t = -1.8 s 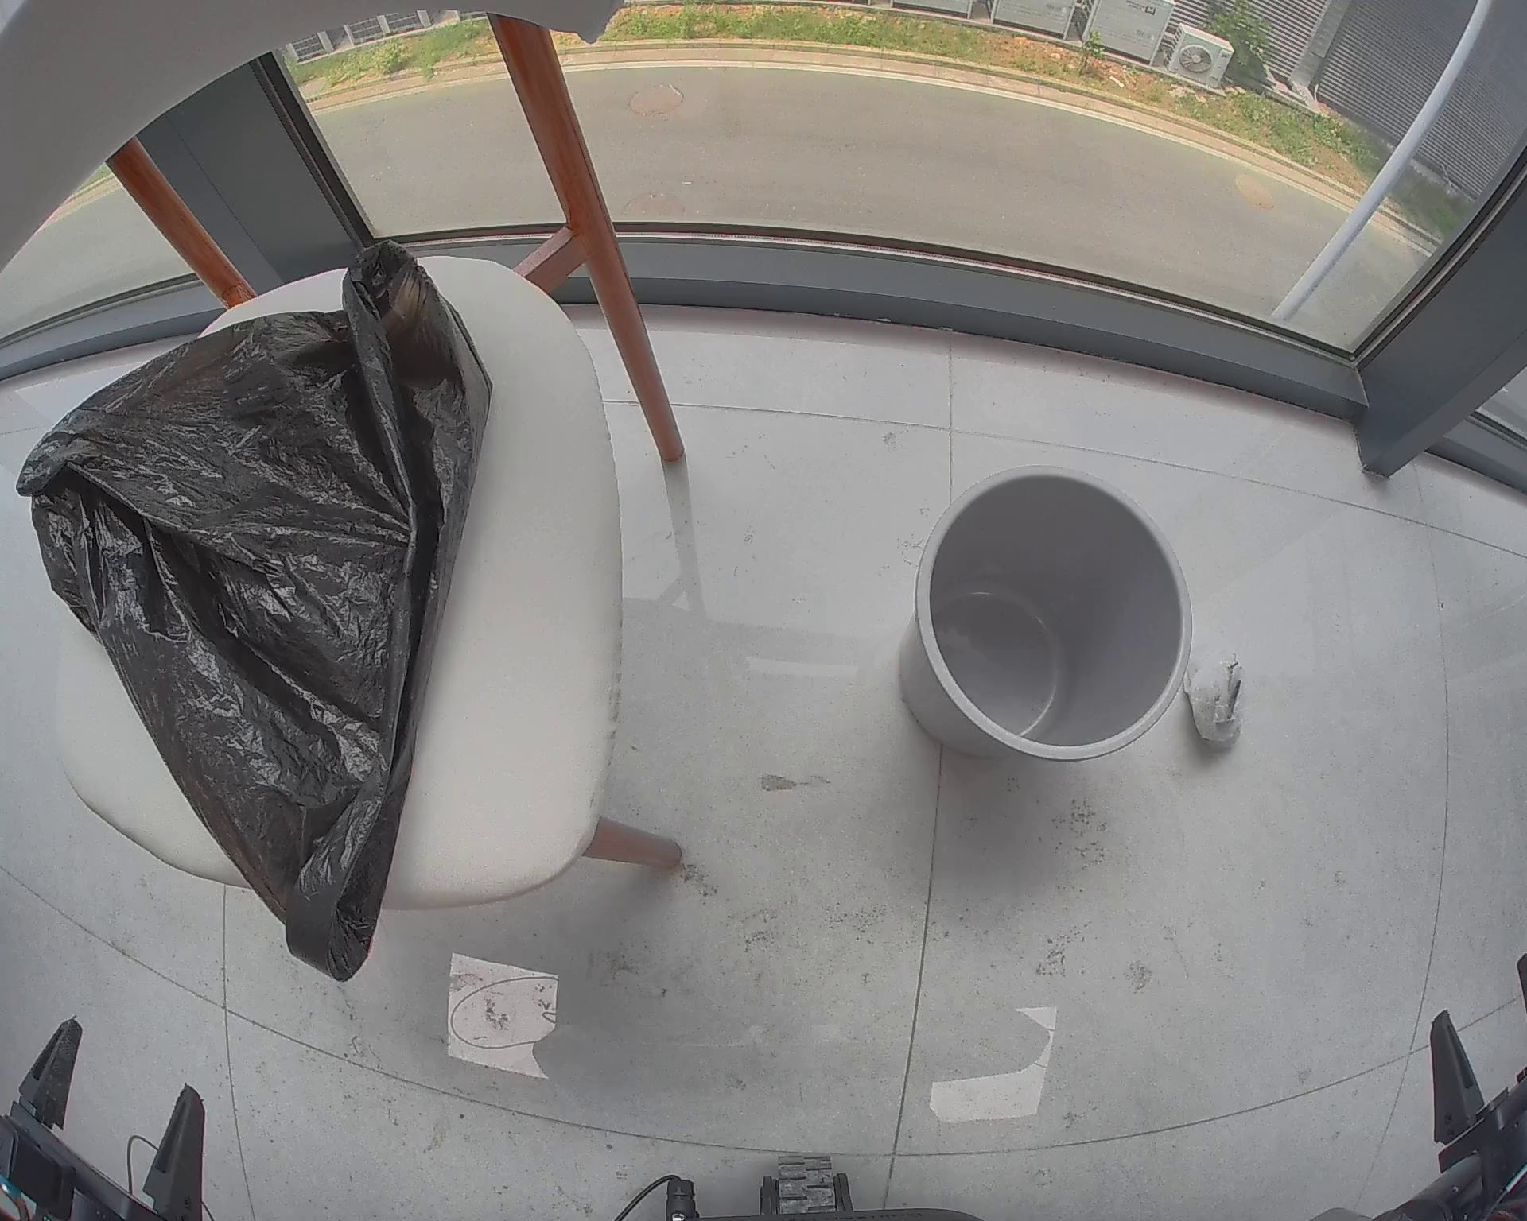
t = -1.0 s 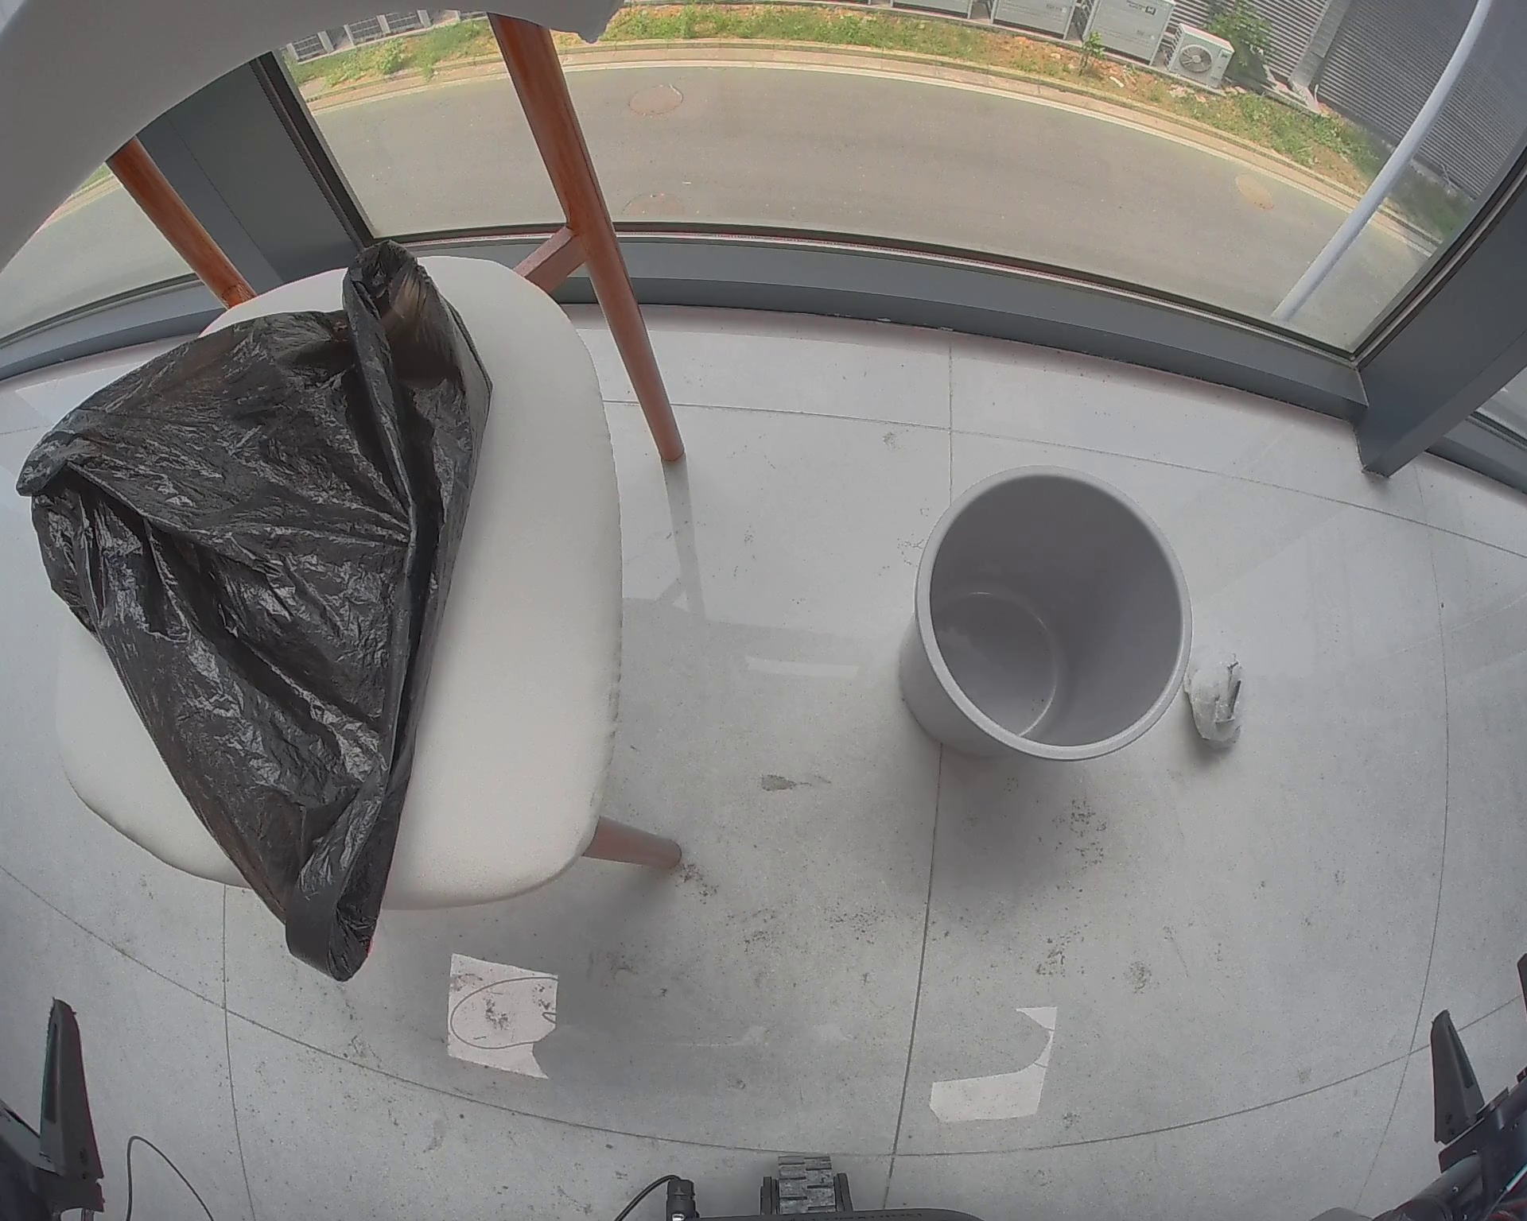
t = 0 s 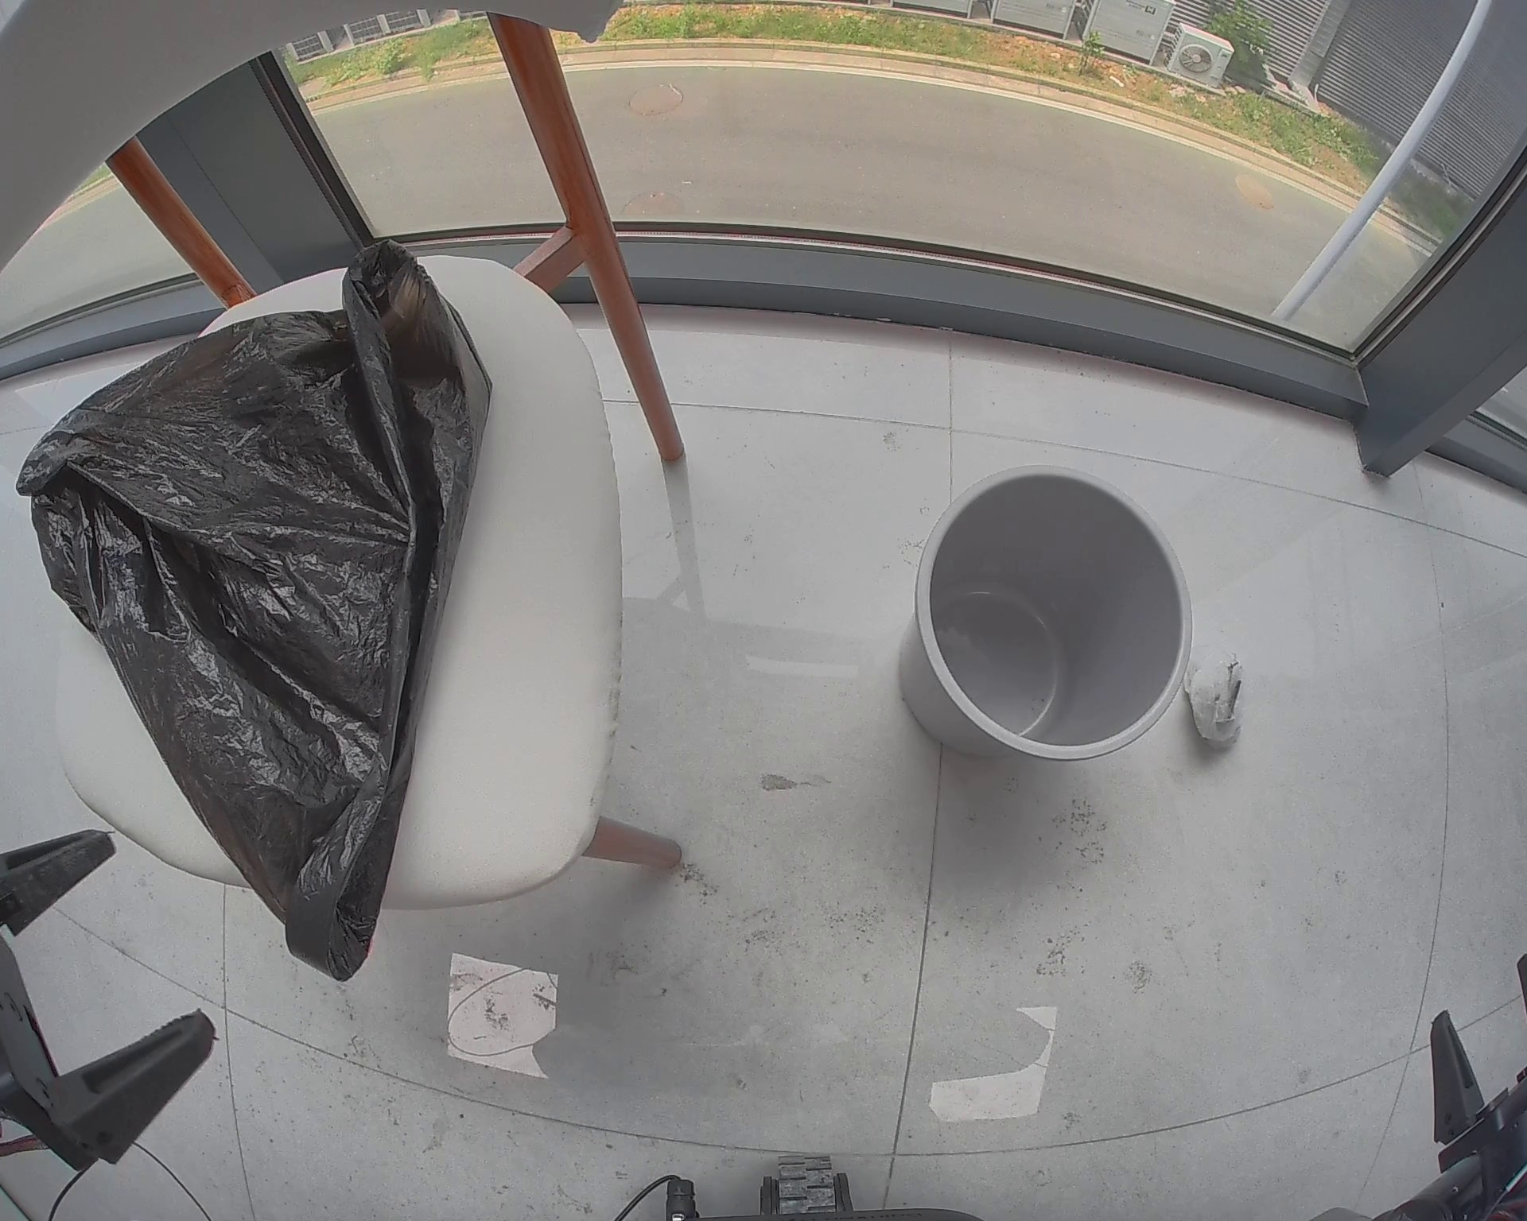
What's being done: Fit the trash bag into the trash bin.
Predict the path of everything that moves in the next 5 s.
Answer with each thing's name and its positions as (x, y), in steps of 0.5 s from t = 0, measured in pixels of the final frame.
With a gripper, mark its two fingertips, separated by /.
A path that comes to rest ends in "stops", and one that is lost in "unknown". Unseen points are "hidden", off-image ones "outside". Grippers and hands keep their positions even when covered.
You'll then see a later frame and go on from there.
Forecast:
robot's left gripper: (112, 847)/(203, 1018) (221, 723)/(313, 864) (274, 654)/(391, 727) (301, 645)/(426, 695) (352, 623)/(484, 672) (353, 578)/(487, 623) (309, 668)/(437, 733) (328, 595)/(453, 631) (394, 596)/(529, 627) (370, 582)/(513, 602) (432, 608)/(441, 609)

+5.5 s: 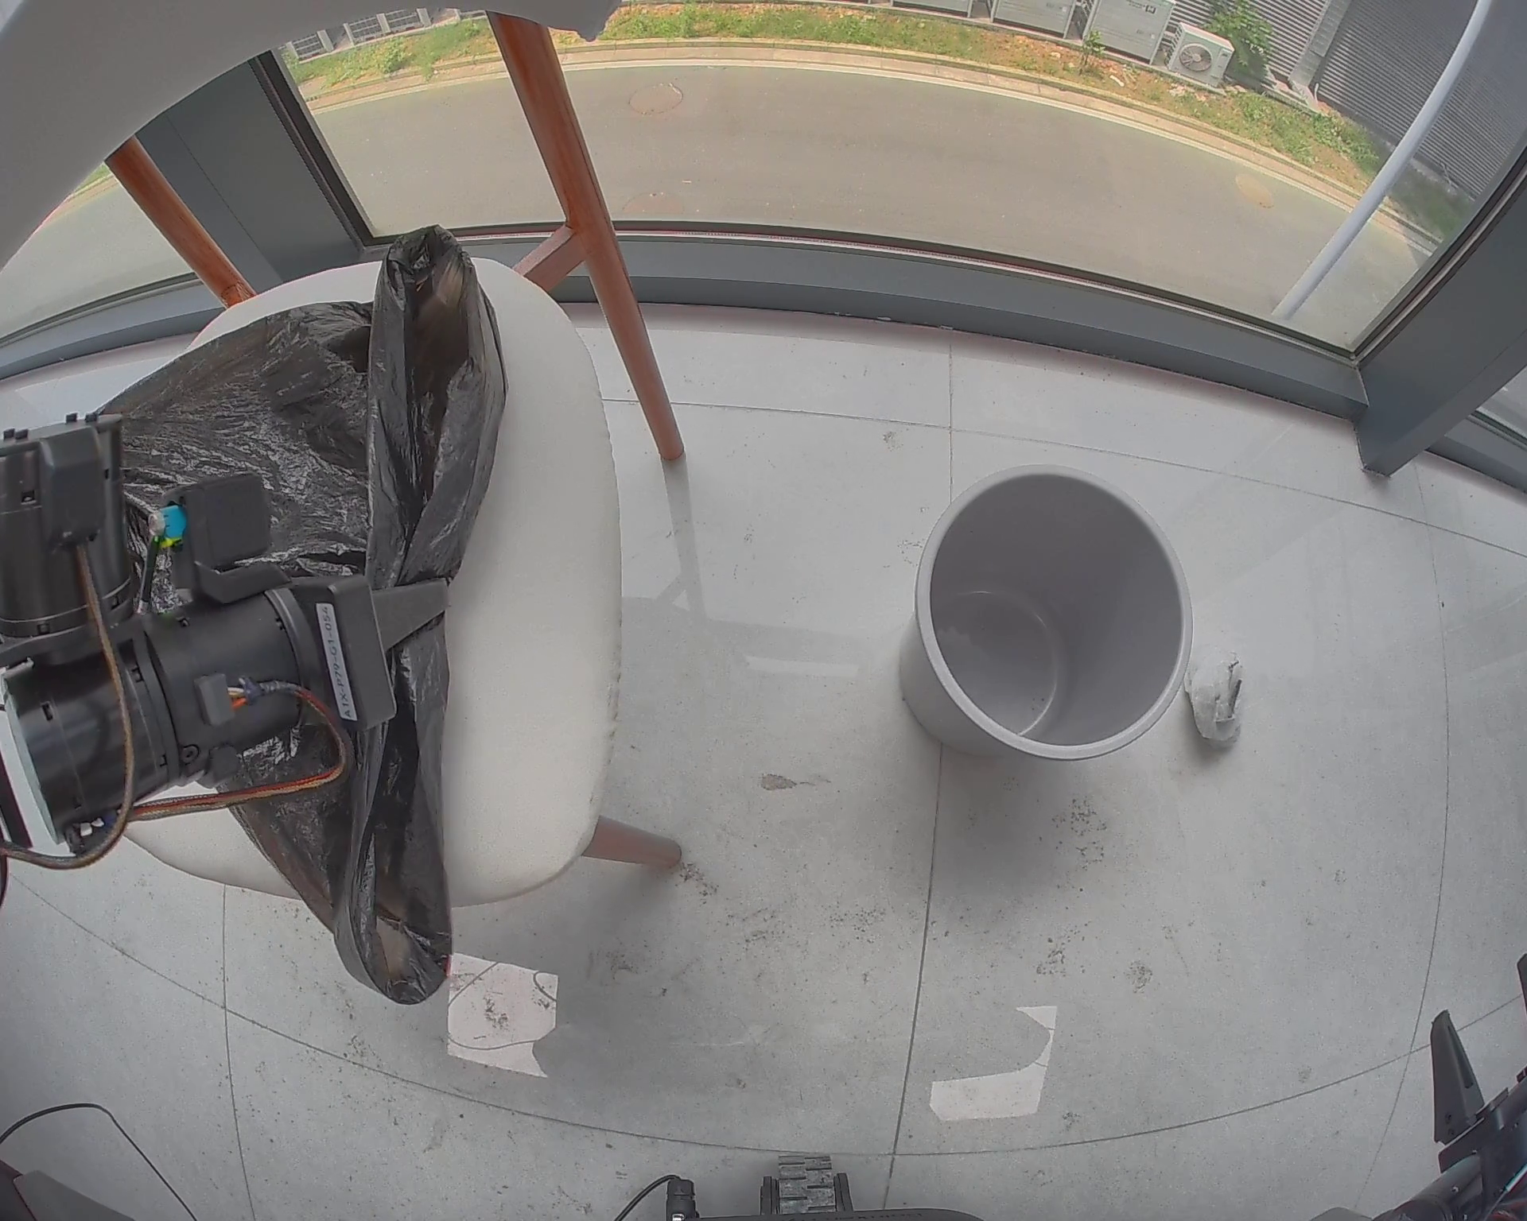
black trash bag: (313, 570) (305, 577) (320, 596) (336, 608) (350, 616) (368, 612) (432, 618) (496, 625) (606, 647) (627, 675) (571, 671)
robot's left gripper: (436, 595)/(444, 595) (395, 451)/(399, 444) (340, 351)/(339, 341) (370, 411)/(369, 401) (404, 454)/(403, 447) (387, 411)/(385, 403) (464, 444)/(462, 437) (487, 437)/(484, 431) (571, 546)/(571, 543) (565, 622)/(568, 619) (492, 602)/(494, 598)

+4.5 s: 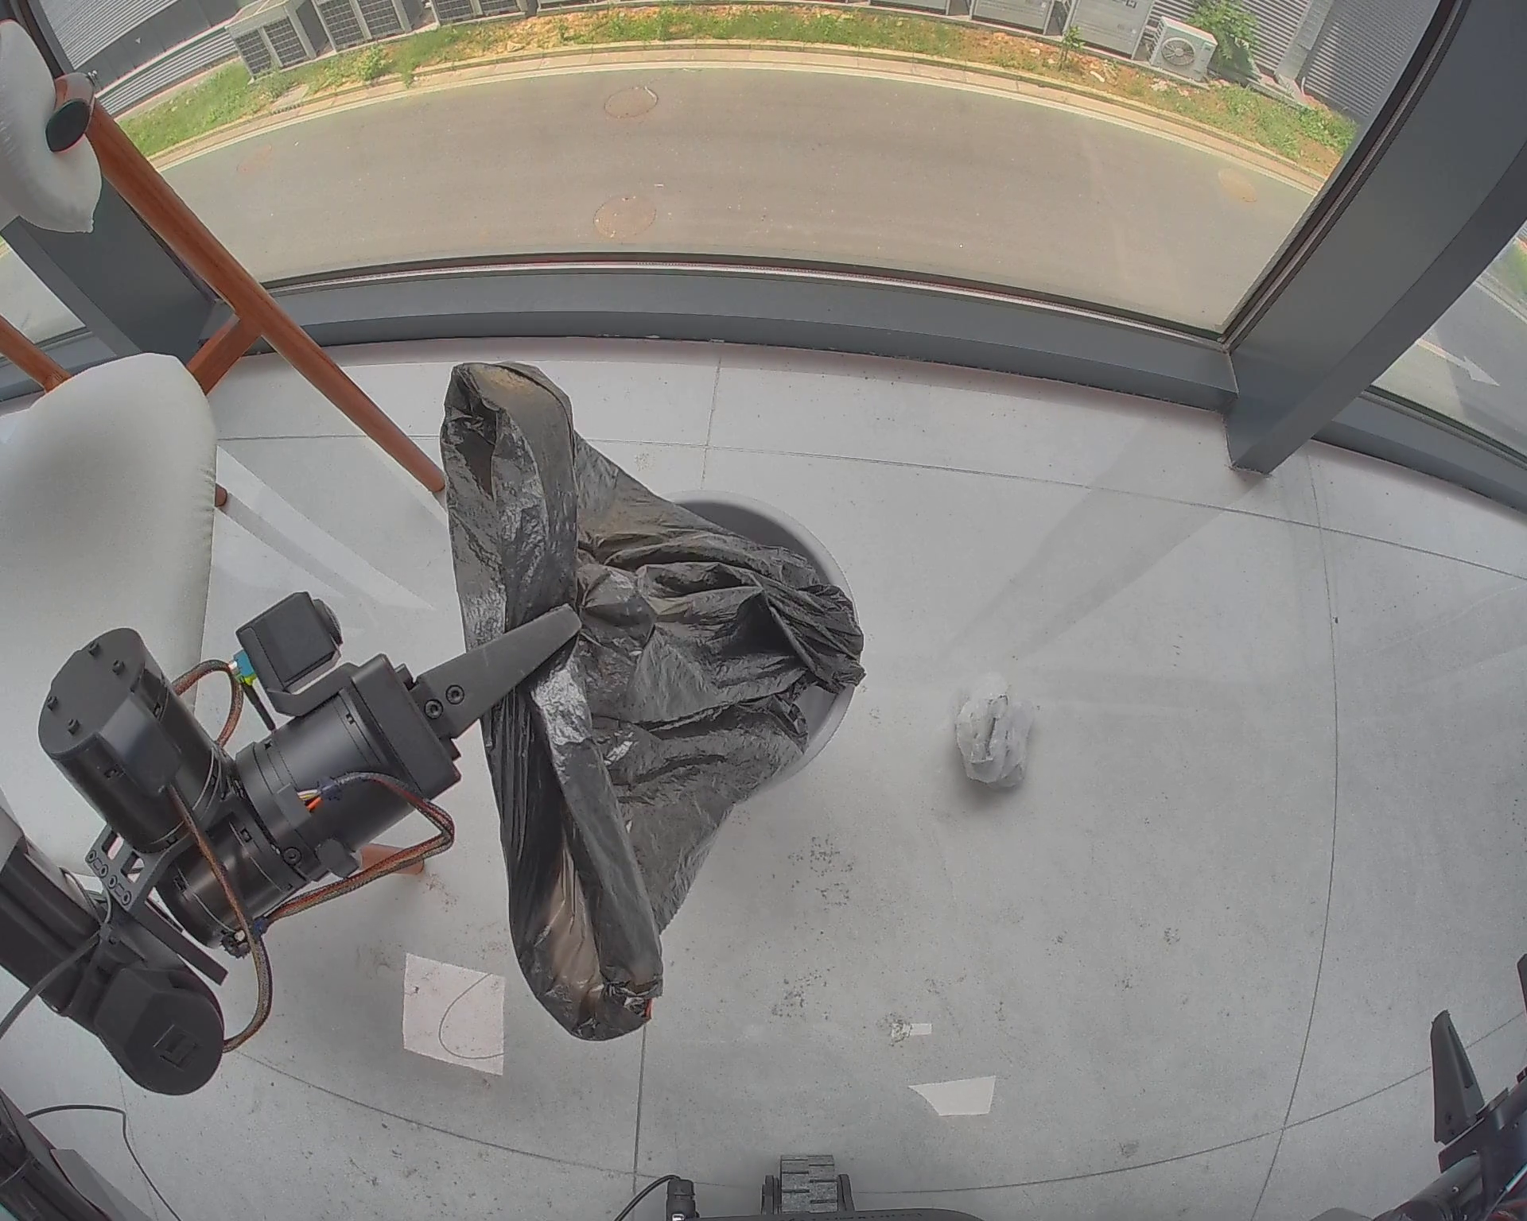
black trash bag: (627, 675) (571, 671) (575, 672) (587, 664) (583, 658) (586, 660) (596, 665) (606, 670) (637, 656) (664, 641) (674, 631)
robot's left gripper: (565, 622)/(568, 619) (492, 602)/(494, 598) (552, 632)/(556, 630) (574, 636)/(579, 635) (567, 629)/(572, 628) (567, 626)/(573, 626) (575, 623)/(581, 622) (601, 657)/(607, 657) (676, 749)/(683, 753) (663, 667)/(668, 675) (673, 687)/(678, 696)
robot's right gripper: (1441, 1015)/(1521, 965) (1441, 1015)/(1521, 965) (1441, 1016)/(1520, 965) (1440, 1017)/(1520, 965) (1427, 1031)/(1515, 963) outside (1482, 701)/(1489, 718) (1172, 788)/(1222, 787) (948, 739)/(1050, 766) (779, 757)/(921, 777) (722, 601)/(864, 661)

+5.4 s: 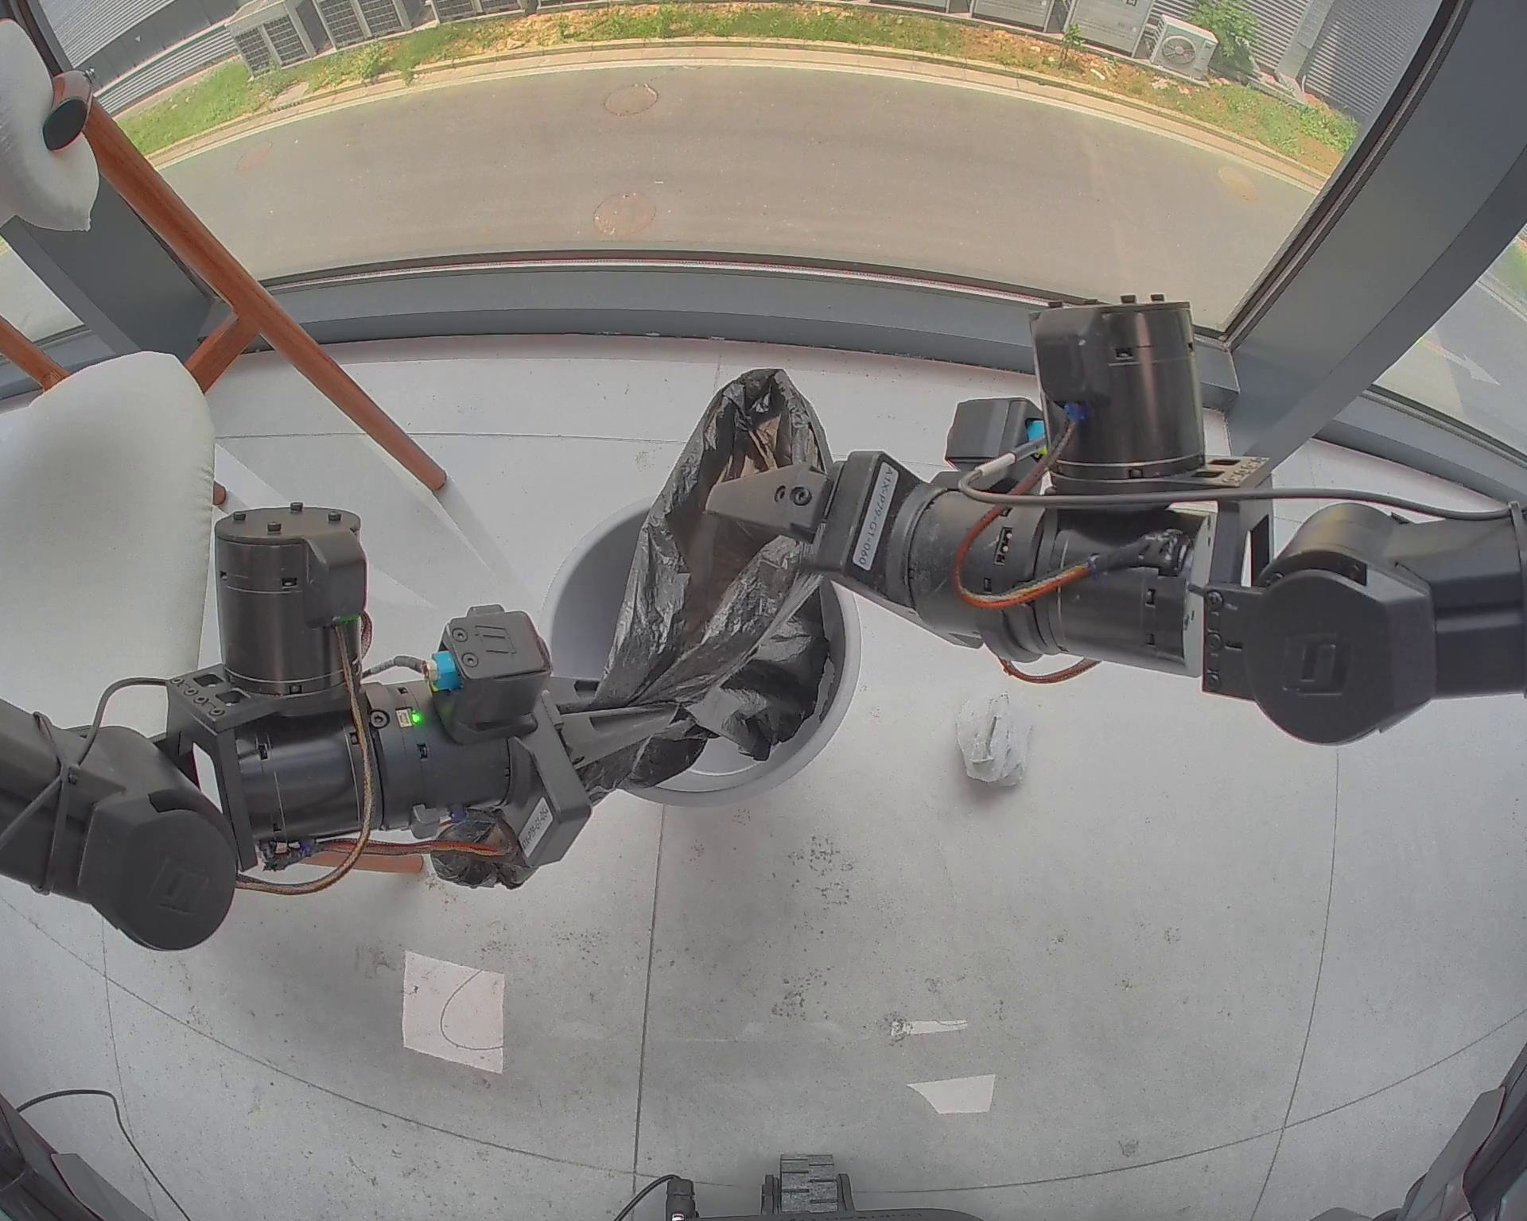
black trash bag: (668, 644) (676, 626) (696, 611) (731, 637) (785, 687) (783, 671) (781, 656) (762, 639) (733, 624) (718, 620) (705, 616)
robot's left gripper: (665, 700)/(670, 709) (665, 691)/(670, 700) (666, 690)/(672, 699) (675, 680)/(720, 746) (699, 679)/(790, 798) (726, 681)/(808, 778) (762, 718)/(766, 723) (633, 613)/(638, 617) (545, 532)/(550, 534) (544, 509)/(549, 511) (547, 481)/(552, 483)
robot's right gripper: (713, 511)/(844, 579) (769, 575)/(775, 578) (785, 581)/(791, 584) (840, 624)/(846, 626) (866, 647)/(872, 650) (861, 606)/(867, 608) (879, 614)/(885, 617) (901, 552)/(906, 555) (923, 512)/(928, 514) (913, 483)/(933, 494) (920, 605)/(999, 645)

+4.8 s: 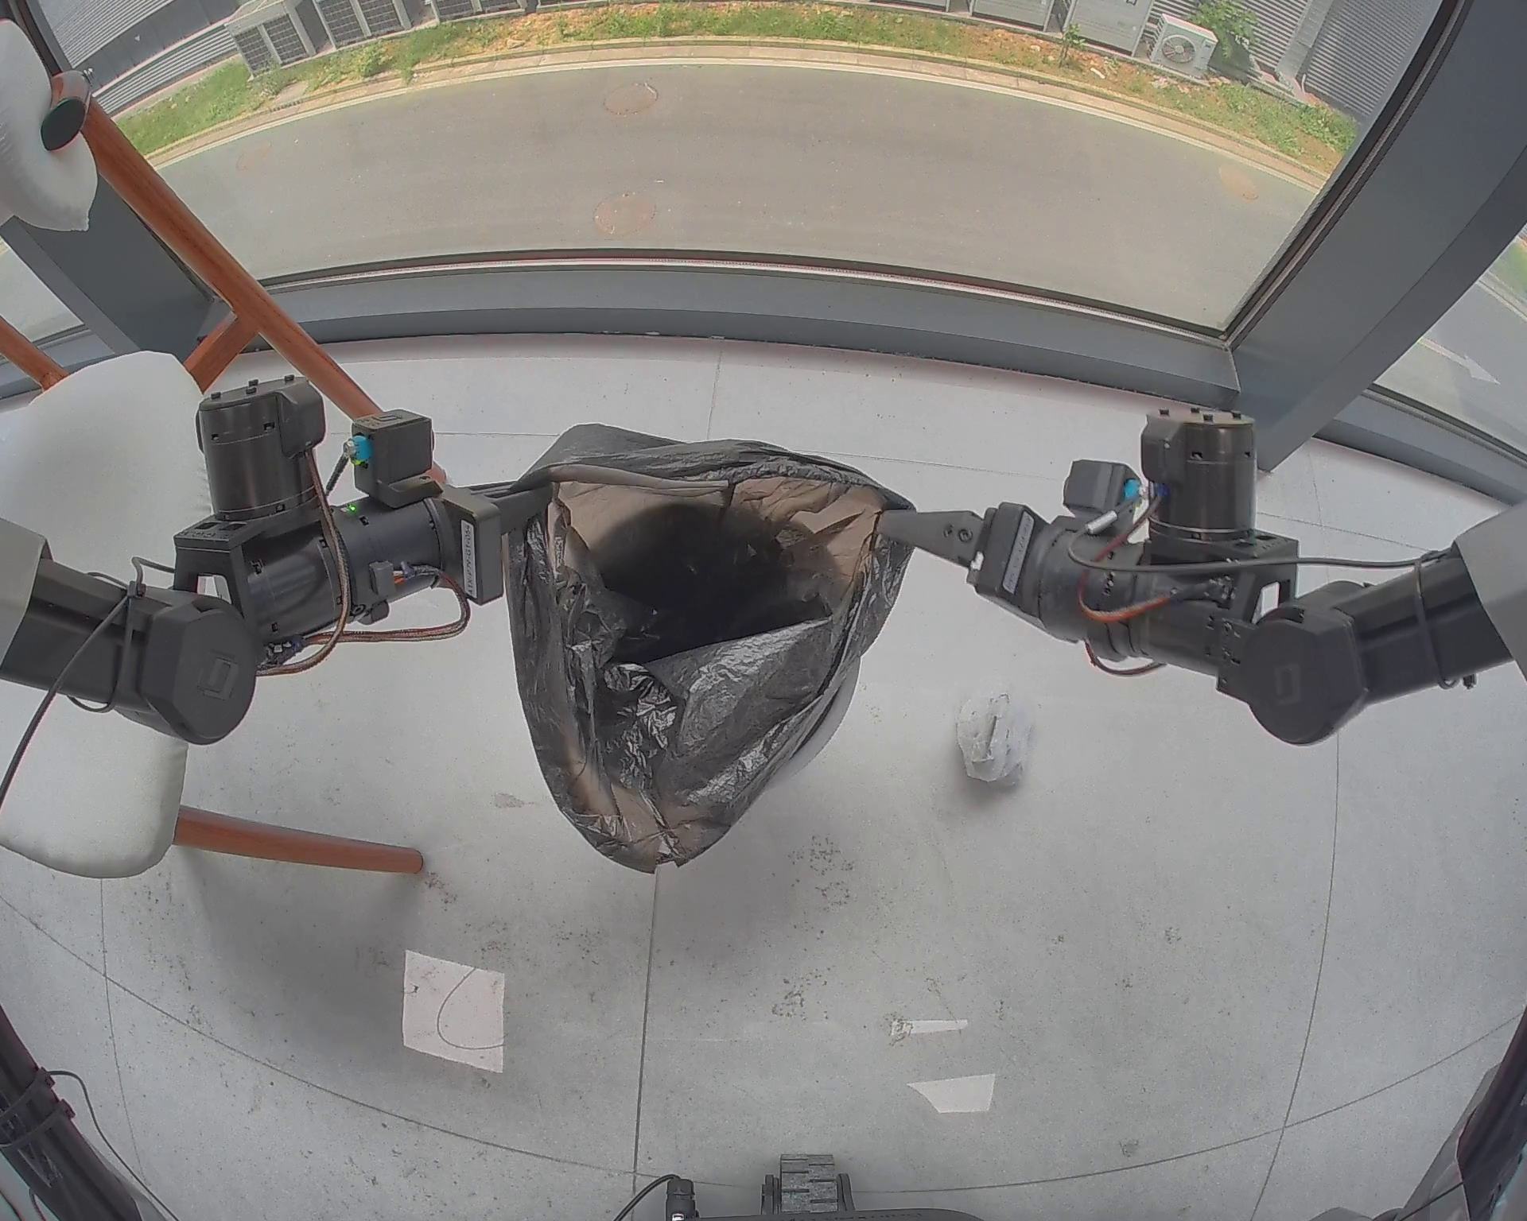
black trash bag: (699, 620) (715, 610) (718, 608) (718, 609) (718, 611) (718, 613) (746, 619) (738, 610) (725, 606) (721, 610) (700, 603)
robot's left gripper: (542, 491)/(547, 492) (584, 451)/(590, 452) (594, 453)/(599, 454) (599, 452)/(605, 453) (605, 461)/(610, 462) (606, 465)/(611, 466) (599, 475)/(605, 476) (563, 475)/(568, 475) (553, 469)/(559, 470) (553, 482)/(558, 482) (521, 479)/(526, 480)
robot's right gripper: (881, 535)/(967, 583) (962, 640)/(1034, 682) (817, 681)/(903, 745) (753, 679)/(837, 740) (735, 668)/(816, 733) (746, 655)/(783, 688) (811, 693)/(815, 696) (860, 681)/(864, 684) (912, 648)/(989, 717) (1018, 668)/(1089, 734) (1049, 583)/(1110, 657)

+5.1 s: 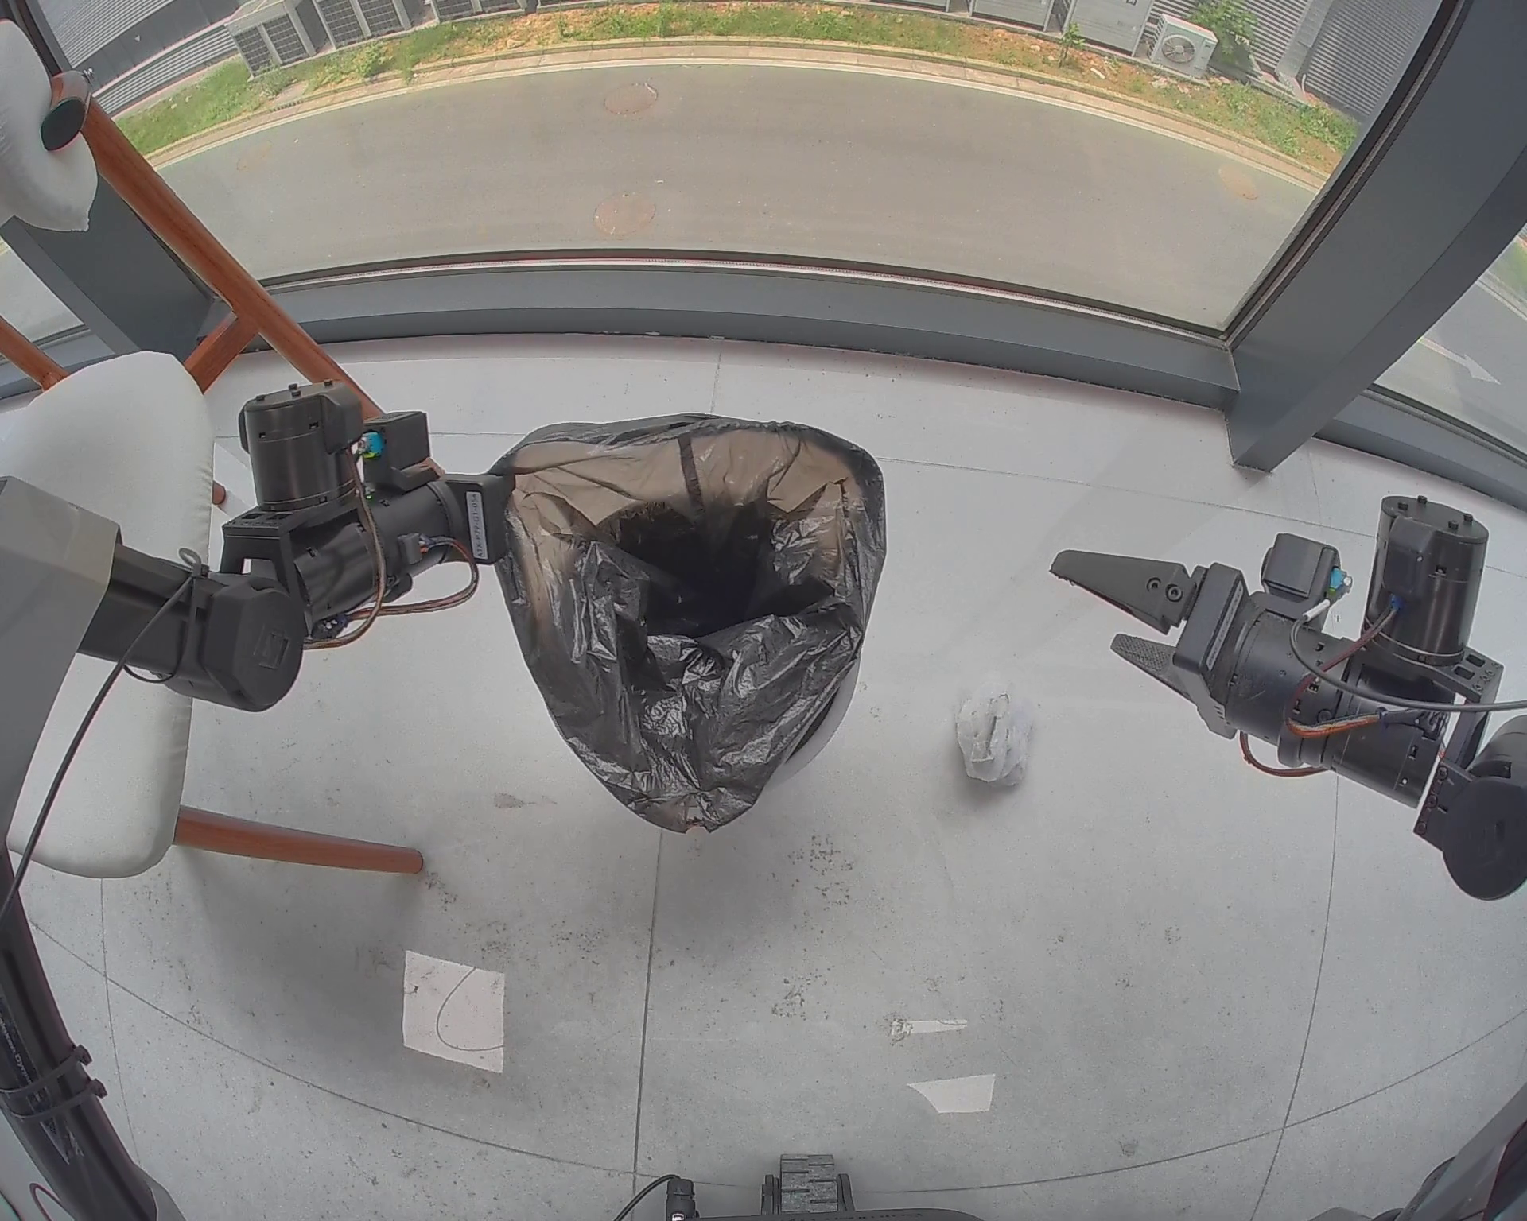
black trash bag: (694, 601) (687, 620) (687, 620) (687, 620) (687, 620) (697, 632) (707, 644) (713, 658) (709, 667) stops
robot's left gripper: (502, 481)/(508, 481) (457, 533)/(561, 541) (512, 514)/(628, 502) (438, 565)/(548, 523) (381, 478)/(471, 408) (386, 508)/(476, 444) (387, 516)/(481, 457) (386, 525)/(484, 476) (388, 526)/(486, 477) (413, 541)/(511, 498) (416, 503)/(511, 460)
robot's right gripper: (1055, 571)/(1115, 647) (1074, 555)/(1130, 634) (958, 630)/(1012, 720) (755, 695)/(850, 758) (675, 666)/(781, 723) (688, 646)/(785, 693) (747, 684)/(752, 686) (870, 703)/(874, 705) (850, 726)/(944, 762) (918, 652)/(1002, 691) (932, 666)/(1015, 696)

